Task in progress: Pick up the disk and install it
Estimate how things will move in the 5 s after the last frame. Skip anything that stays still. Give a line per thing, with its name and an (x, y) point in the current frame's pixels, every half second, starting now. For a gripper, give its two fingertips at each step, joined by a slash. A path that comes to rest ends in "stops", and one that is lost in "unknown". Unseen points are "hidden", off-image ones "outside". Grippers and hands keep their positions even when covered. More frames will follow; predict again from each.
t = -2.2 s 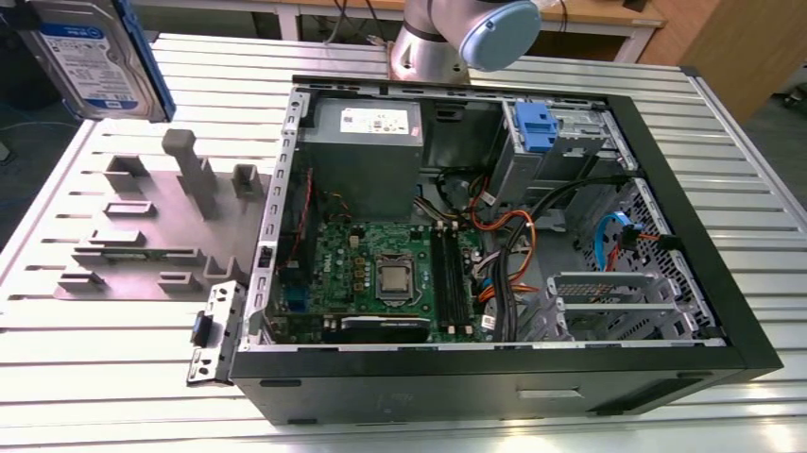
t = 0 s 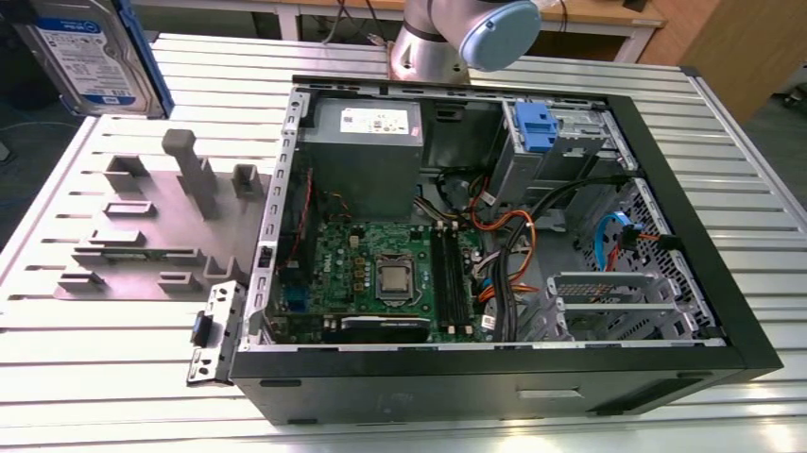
gripper: (42, 8)/(28, 22) (41, 6)/(26, 20) (39, 3)/(25, 18) (38, 1)/(23, 15) outside/(21, 12) outside/(19, 10) outside/(17, 6) outside/(15, 4) outside/(13, 1) stops

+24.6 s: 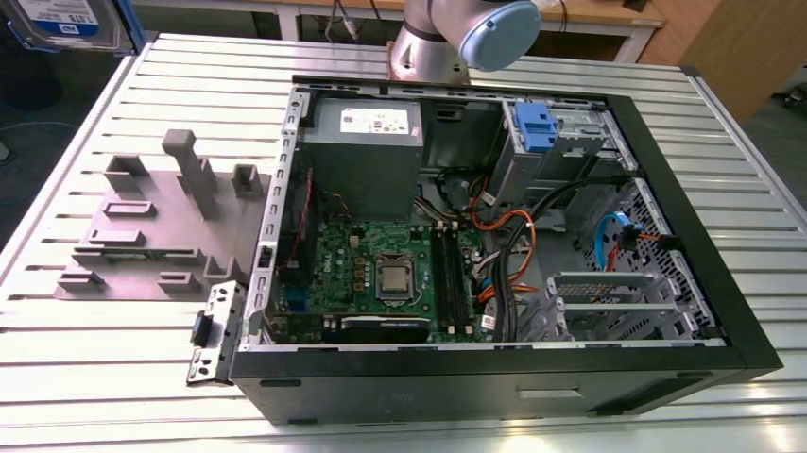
hard disk in blue caddy: (73, 15) (73, 15) (73, 16) (72, 16) (68, 19) (64, 21) (60, 23) (56, 26) stops

